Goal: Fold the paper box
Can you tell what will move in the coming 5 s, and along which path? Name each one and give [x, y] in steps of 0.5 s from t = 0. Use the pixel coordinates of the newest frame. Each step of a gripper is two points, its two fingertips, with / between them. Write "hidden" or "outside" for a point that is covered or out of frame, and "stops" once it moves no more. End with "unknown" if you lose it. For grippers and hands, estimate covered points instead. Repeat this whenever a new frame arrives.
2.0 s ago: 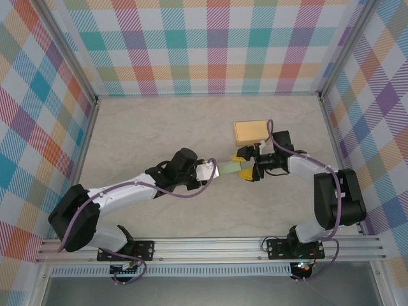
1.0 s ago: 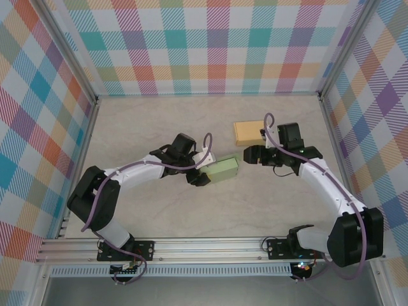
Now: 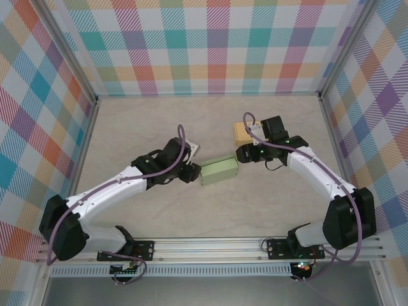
robot's left gripper: [186, 163]/[197, 169] [188, 162]/[199, 167] [192, 165]/[200, 169] [197, 167]/[197, 167] stops
robot's right gripper: [238, 155]/[249, 153] [235, 156]/[246, 153] [234, 156]/[242, 153] [232, 158]/[238, 155] [232, 158]/[235, 157] [232, 160]/[236, 159] [233, 161]/[236, 160] [235, 163]/[237, 163] stops

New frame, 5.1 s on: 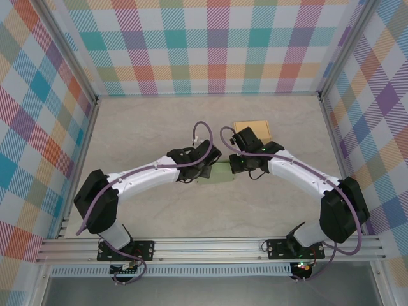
robot's left gripper: [197, 164]/[204, 166] [191, 158]/[203, 161] [193, 159]/[196, 160] [197, 161]/[197, 161] [198, 162]/[198, 162] [198, 162]/[198, 162] [197, 161]/[198, 161] [198, 162]/[198, 162] [195, 164]/[196, 164] stops
robot's right gripper: [234, 164]/[235, 164] [232, 166]/[233, 165] [233, 166]/[233, 165] [234, 164]/[235, 164] [231, 166]/[236, 164] [231, 166]/[236, 164] [231, 166]/[235, 165] [232, 167]/[236, 166] [230, 169]/[241, 167] [232, 160]/[247, 160] [229, 160]/[242, 161]

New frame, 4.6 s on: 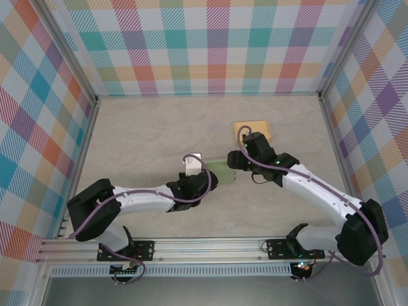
robot's left gripper: [196, 166]/[196, 166] [196, 166]/[198, 166] [186, 170]/[203, 171] [195, 177]/[218, 185] [201, 176]/[223, 184] [198, 171]/[213, 171] [208, 182]/[216, 182] [205, 185]/[218, 186] [204, 186]/[218, 188] [206, 188]/[218, 190] [200, 173]/[218, 179]
robot's right gripper: [231, 158]/[246, 159] [229, 162]/[241, 163] stops

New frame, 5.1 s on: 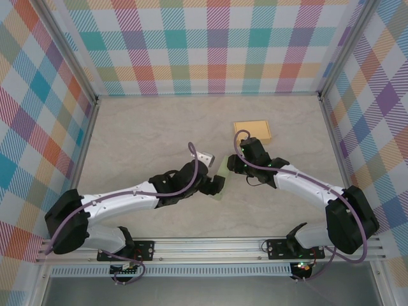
green paper box: [222, 177] [222, 177] [216, 166] [211, 148] [212, 142] [212, 142] [212, 142] [212, 142] [211, 143] stops
robot's left gripper: [201, 170]/[220, 178] [213, 173]/[224, 181] [207, 165]/[213, 171] [206, 150]/[209, 159] [210, 137]/[211, 156] [209, 147]/[215, 170] [175, 134]/[191, 152] [181, 111]/[194, 117] [191, 129]/[196, 129] [196, 131]/[198, 131] [196, 130]/[198, 130]
robot's right gripper: [231, 162]/[238, 164] [231, 163]/[239, 164] [238, 162]/[252, 164] [251, 158]/[272, 162] [253, 159]/[275, 164] [255, 159]/[279, 163] [255, 158]/[280, 160] [237, 159]/[247, 160] [215, 155]/[221, 155] [210, 156]/[215, 156] [207, 153]/[211, 154]

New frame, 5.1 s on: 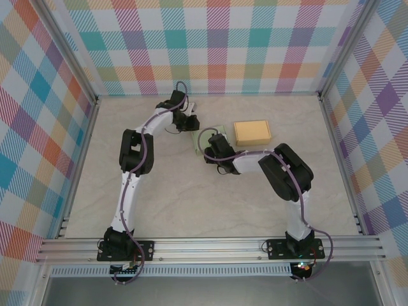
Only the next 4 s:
robot's left gripper: [197, 129]/[199, 129] [197, 123]/[201, 123] [186, 120]/[194, 118] [137, 112]/[159, 108] [115, 150]/[138, 143] [119, 159]/[142, 156] [129, 157]/[150, 155] [129, 150]/[151, 149] [130, 150]/[151, 149]
robot's right gripper: [206, 153]/[210, 153] [201, 150]/[206, 151] [204, 156]/[212, 158] [231, 148]/[253, 153] [274, 152]/[298, 157] [279, 152]/[303, 156] [278, 150]/[301, 153] [271, 148]/[293, 148] [271, 146]/[292, 146]

